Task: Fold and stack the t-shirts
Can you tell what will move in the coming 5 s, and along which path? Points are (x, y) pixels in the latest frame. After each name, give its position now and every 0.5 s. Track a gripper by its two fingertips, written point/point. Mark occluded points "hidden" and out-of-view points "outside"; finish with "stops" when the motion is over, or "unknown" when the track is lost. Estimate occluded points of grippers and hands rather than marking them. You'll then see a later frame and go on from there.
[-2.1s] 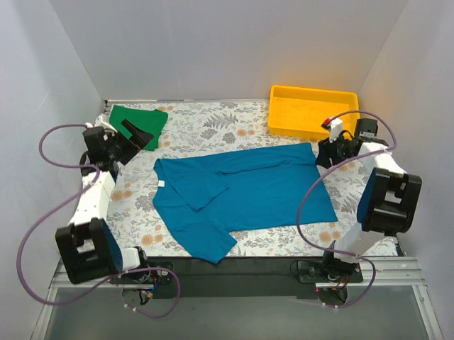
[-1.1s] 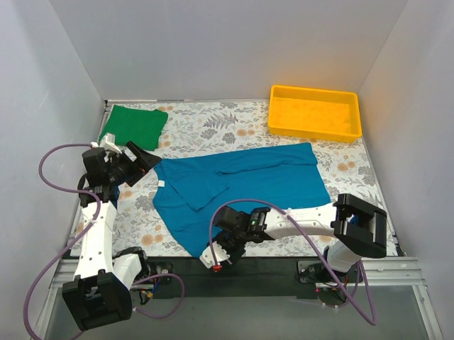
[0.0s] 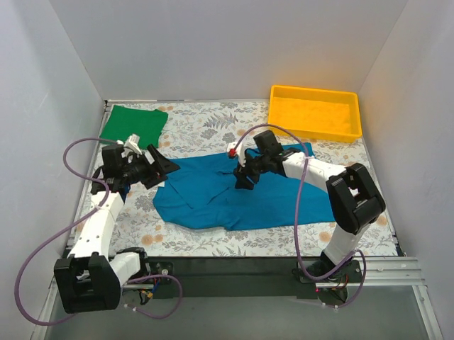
robot's left gripper: (168, 177)/(179, 166) (206, 196)/(217, 194) (214, 206)/(225, 205) (222, 213)/(224, 213) (218, 239)/(231, 240) (224, 208)/(236, 209) (222, 204)/(228, 208) (225, 208)/(230, 213) (225, 211)/(228, 214) (224, 211)/(226, 212) (226, 200)/(228, 201)
robot's right gripper: (234, 187)/(237, 176) (246, 187)/(247, 177) (244, 190)/(244, 181) (244, 190)/(244, 180) (244, 190)/(245, 180) (245, 189)/(246, 179) (247, 189)/(248, 179) (256, 183)/(257, 174) stops

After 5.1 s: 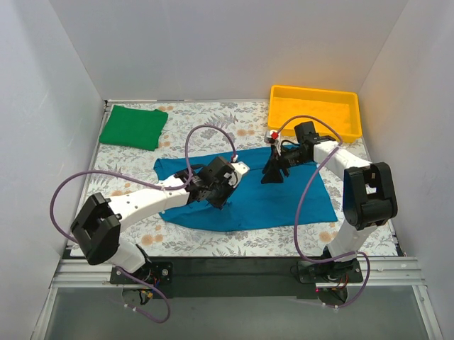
teal t-shirt: (245, 190) (245, 190) (245, 189) (244, 188) (244, 187) (243, 186) (243, 184) stops
robot's left gripper: (224, 202)/(225, 203) (217, 203)/(218, 204) (215, 202)/(217, 203) (214, 202)/(216, 203) (214, 199)/(215, 200) (210, 200)/(211, 201) (200, 198)/(202, 199) (188, 191)/(190, 192) (189, 188)/(190, 189) (182, 184)/(184, 184) (176, 174)/(178, 174)
robot's right gripper: (261, 182)/(262, 173) (317, 205)/(320, 193) (327, 220)/(325, 210) (329, 224)/(327, 216) (328, 215)/(328, 215) (327, 200)/(327, 200) (324, 195)/(324, 195) (324, 194)/(324, 194) (320, 190)/(320, 190) (321, 187)/(321, 187) (319, 183)/(319, 183)

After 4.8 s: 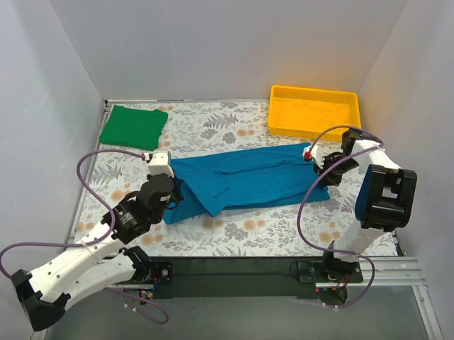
robot's left gripper: (178, 179)/(180, 179) (173, 170)/(175, 170) (177, 167)/(179, 167) (176, 163)/(178, 163) (181, 160)/(183, 160) (189, 152)/(191, 152) (196, 146)/(198, 147) stops
robot's right gripper: (320, 186)/(320, 186) (318, 179)/(318, 179) (315, 176)/(315, 176) (315, 176)/(315, 176) (315, 175)/(315, 175) (315, 175)/(315, 175) (315, 175)/(315, 175) (315, 175)/(315, 175) (314, 175)/(318, 170) (303, 169)/(309, 162) (273, 191)/(275, 183)

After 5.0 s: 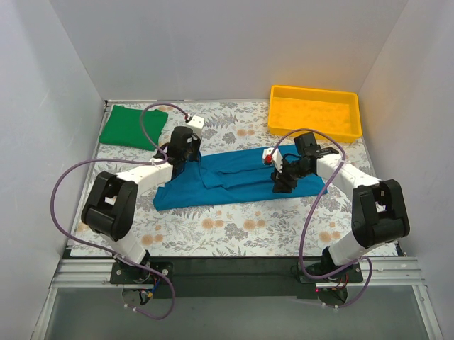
robot's left gripper: (194, 148)/(195, 148) (191, 150)/(193, 150) (193, 148)/(194, 149) (173, 143)/(189, 142) (152, 171)/(169, 165) (155, 177)/(171, 171) (155, 178)/(171, 171) (157, 179)/(173, 173) stops
robot's right gripper: (272, 192)/(274, 183) (269, 189)/(271, 181) (256, 191)/(256, 182) (219, 185)/(219, 175) (210, 191)/(212, 184) (209, 183)/(210, 176) (222, 168)/(222, 167) (218, 170)/(222, 160) (221, 171)/(225, 165) (221, 167)/(221, 167) (228, 168)/(228, 168)

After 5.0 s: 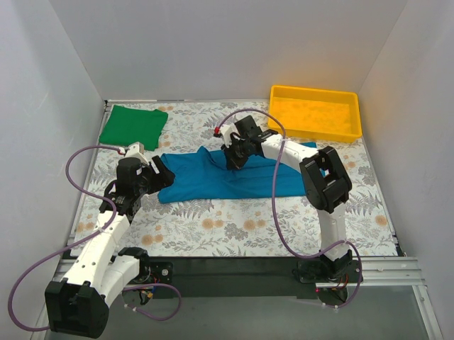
teal t-shirt: (240, 174) (240, 174) (240, 174) (240, 174) (240, 174) (241, 176) (250, 191) (250, 191) (250, 191) (251, 190) (259, 179)
robot's left gripper: (158, 180)/(174, 174) (158, 180)/(174, 174) (165, 206)/(175, 192) (167, 201)/(169, 197) (165, 200)/(165, 198) (164, 200)/(165, 199) (164, 201)/(165, 199) (164, 188)/(165, 187) (165, 189)/(166, 187) (165, 190)/(166, 188) (174, 161)/(176, 159)
robot's right gripper: (227, 167)/(227, 167) (233, 167)/(235, 165) (239, 178)/(241, 161) (243, 205)/(239, 188) (273, 205)/(272, 192) (279, 198)/(279, 198) (286, 227)/(284, 222) (257, 171)/(261, 157) (216, 155)/(224, 150) (214, 159)/(215, 158) (237, 140)/(237, 140)

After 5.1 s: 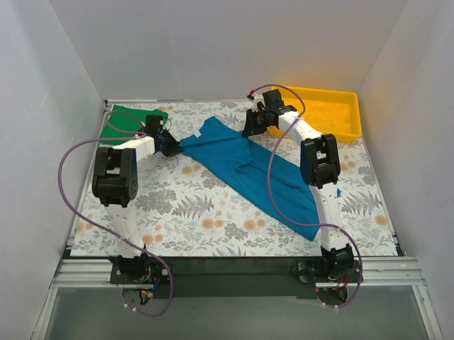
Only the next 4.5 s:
robot's left gripper: (181, 151)/(182, 150) (185, 139)/(189, 136) (172, 139)/(183, 132) (167, 158)/(178, 152) (167, 161)/(178, 155) (167, 164)/(178, 158) (167, 166)/(178, 160) (184, 180)/(192, 173) (209, 182)/(217, 173) (203, 157)/(204, 155)
robot's right gripper: (242, 136)/(243, 136) (243, 131)/(251, 129) (243, 130)/(250, 129) (245, 131)/(246, 131) (244, 128)/(244, 128) (239, 128)/(239, 128) (227, 146)/(229, 145) (242, 150)/(245, 141) (299, 188)/(305, 179) (296, 188)/(302, 179)

